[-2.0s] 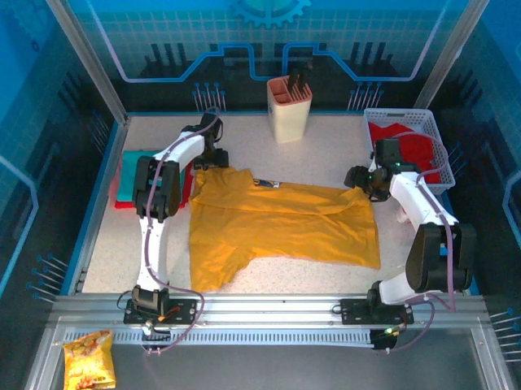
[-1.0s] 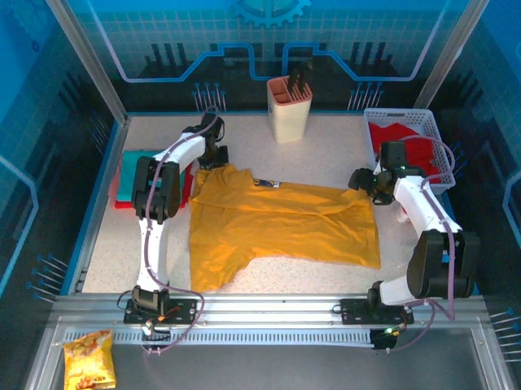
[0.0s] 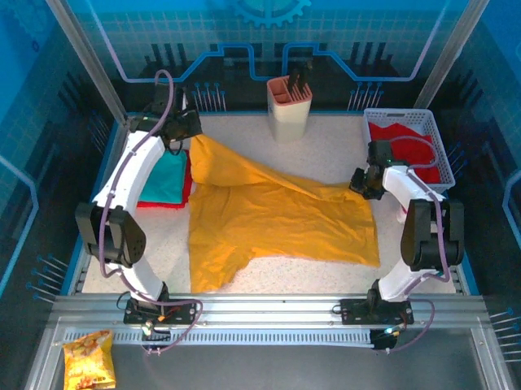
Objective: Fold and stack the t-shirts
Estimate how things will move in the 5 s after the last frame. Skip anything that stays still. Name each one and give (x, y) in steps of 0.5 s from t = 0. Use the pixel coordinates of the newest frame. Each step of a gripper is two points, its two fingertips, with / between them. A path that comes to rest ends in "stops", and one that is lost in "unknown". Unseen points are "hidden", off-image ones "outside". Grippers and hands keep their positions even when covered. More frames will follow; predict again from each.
orange t-shirt: (269, 216) (268, 216) (267, 216) (267, 217) (269, 214) (271, 208) (271, 205) (271, 200) stops
robot's left gripper: (192, 126)/(192, 126) (187, 131)/(187, 131) (188, 132)/(189, 132) (190, 137)/(190, 137) (189, 137)/(190, 137) (191, 120)/(191, 120) (198, 108)/(199, 108) (203, 94)/(217, 92) (195, 113)/(219, 108) (184, 181)/(203, 171) (183, 250)/(199, 240)
robot's right gripper: (356, 190)/(358, 190) (340, 176)/(357, 183) (343, 198)/(357, 203) (343, 194)/(349, 196) (345, 176)/(346, 177) (348, 156)/(348, 157) (349, 158)/(350, 158) (353, 164)/(353, 164) (340, 157)/(360, 172) (336, 185)/(359, 198) (352, 233)/(374, 247)

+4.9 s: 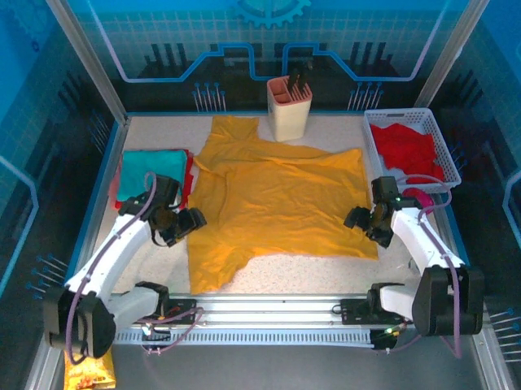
orange t-shirt: (273, 200) (273, 200) (273, 200) (273, 200) (273, 200) (273, 199) (275, 194) (275, 183) (281, 180) (279, 190) (273, 201)
robot's left gripper: (184, 237)/(202, 226) (186, 282)/(196, 274) (189, 288)/(198, 281) (185, 288)/(197, 282) (188, 291)/(200, 286) (194, 287)/(194, 286) (203, 248)/(204, 248) (196, 201)/(197, 201) (171, 155)/(171, 155) (139, 125)/(139, 125) (132, 81)/(132, 81)
robot's right gripper: (350, 226)/(373, 239) (355, 243)/(374, 256) (359, 249)/(374, 261) (363, 247)/(372, 254) (365, 245)/(367, 248) (366, 246)/(366, 246) (367, 227)/(368, 227) (382, 196)/(383, 196) (403, 171)/(403, 171) (422, 161)/(423, 161) (444, 151)/(444, 151)

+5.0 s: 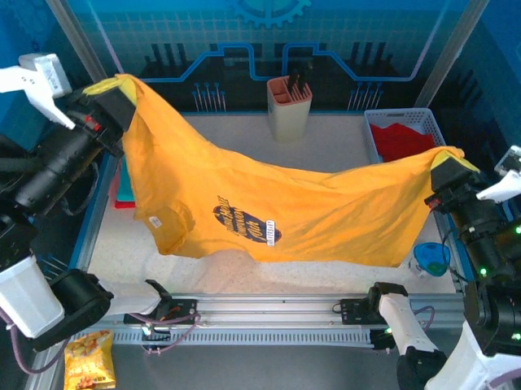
orange t-shirt: (273, 201) (270, 197) (278, 137) (278, 167) (278, 197) (277, 220) (277, 217) (276, 219) (277, 227) stops
robot's left gripper: (132, 80)/(133, 80) (179, 73)/(179, 73) (182, 55)/(182, 55) (139, 63)/(140, 63) (160, 32)/(160, 32) (207, 99)/(207, 99) (208, 117)/(208, 116) (202, 135)/(202, 135) (200, 178)/(200, 177) (199, 192)/(199, 192) (196, 205)/(196, 205)
robot's right gripper: (443, 150)/(444, 151) (399, 144)/(400, 144) (407, 127)/(408, 127) (432, 138)/(433, 138) (443, 127)/(444, 127) (373, 155)/(374, 155) (355, 153)/(355, 153) (359, 168)/(359, 168) (363, 192)/(363, 192) (365, 202)/(366, 202) (365, 206)/(366, 207)

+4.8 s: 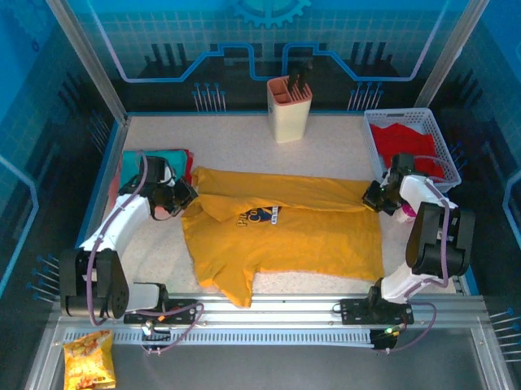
robot's left gripper: (196, 198)/(196, 197) (193, 216)/(197, 212) (196, 217)/(209, 211) (212, 224)/(223, 221) (218, 225)/(227, 221) (221, 217)/(222, 217) (229, 213)/(229, 213) (212, 220)/(220, 214) (207, 238)/(212, 234) (208, 232)/(211, 229) (205, 230)/(205, 229)
robot's right gripper: (366, 205)/(366, 205) (360, 202)/(371, 210) (349, 190)/(368, 201) (347, 189)/(366, 200) (347, 188)/(366, 199) (347, 188)/(365, 199) (347, 188)/(365, 199) (346, 188)/(364, 199) (343, 189)/(361, 200) stops

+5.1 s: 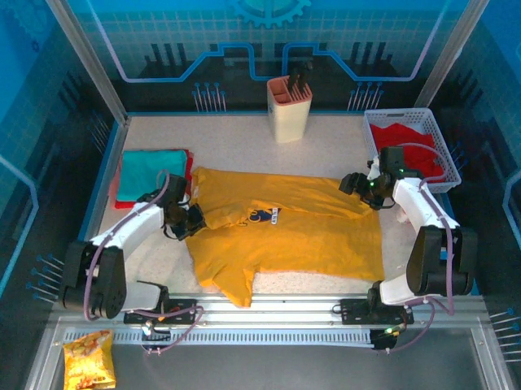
robot's left gripper: (203, 228)/(203, 228) (187, 236)/(196, 231) (218, 220)/(232, 218) (227, 222)/(240, 225) (229, 222)/(230, 223) (220, 212)/(226, 210) (213, 206)/(220, 204) (207, 201)/(217, 200) (232, 212)/(239, 214) (225, 217)/(232, 220) (222, 216)/(229, 219)

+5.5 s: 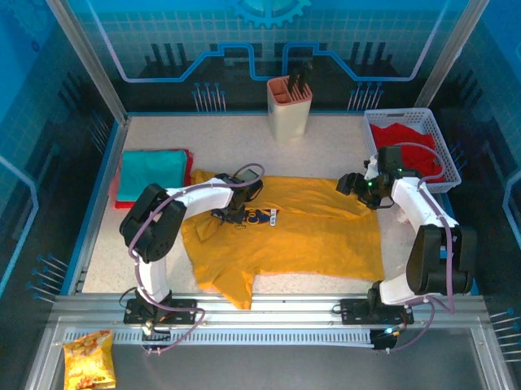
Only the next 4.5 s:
robot's left gripper: (222, 215)/(226, 216) (225, 217)/(225, 217) (237, 225)/(237, 225) (238, 236)/(249, 236) (208, 224)/(217, 222) (198, 239)/(206, 237) (195, 240)/(204, 238) (199, 235)/(199, 235) (195, 238)/(196, 237) (197, 207)/(208, 203)
robot's right gripper: (339, 190)/(356, 200) (339, 190)/(356, 200) (339, 190)/(355, 200) (338, 190)/(355, 200) (337, 190)/(353, 199) (336, 190)/(352, 200) (335, 191)/(351, 200) (335, 191)/(351, 200) (334, 191)/(351, 201) (326, 185)/(344, 193)

